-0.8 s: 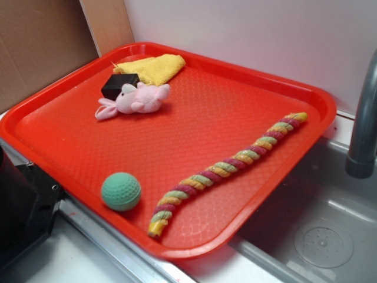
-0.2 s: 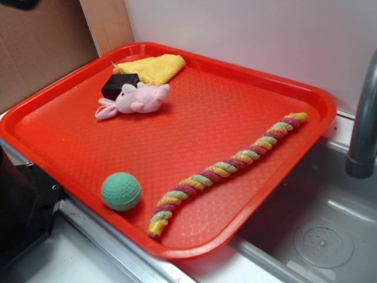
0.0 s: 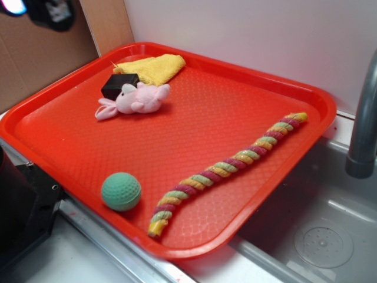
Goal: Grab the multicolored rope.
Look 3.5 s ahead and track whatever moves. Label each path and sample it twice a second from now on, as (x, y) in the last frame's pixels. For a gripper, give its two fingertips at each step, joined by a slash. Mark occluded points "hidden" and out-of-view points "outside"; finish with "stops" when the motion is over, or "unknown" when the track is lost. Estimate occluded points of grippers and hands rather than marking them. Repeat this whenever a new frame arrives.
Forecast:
multicolored twisted rope: (223, 169) (223, 169) (223, 169) (223, 169) (223, 169) (194, 129) (146, 61) (107, 7)
robot's right gripper: (26, 15)/(61, 26) (105, 64)/(143, 77) (156, 119)/(194, 137) (188, 166)/(224, 193) (201, 181)/(232, 208) (207, 181)/(223, 193) (163, 100)/(177, 107) outside

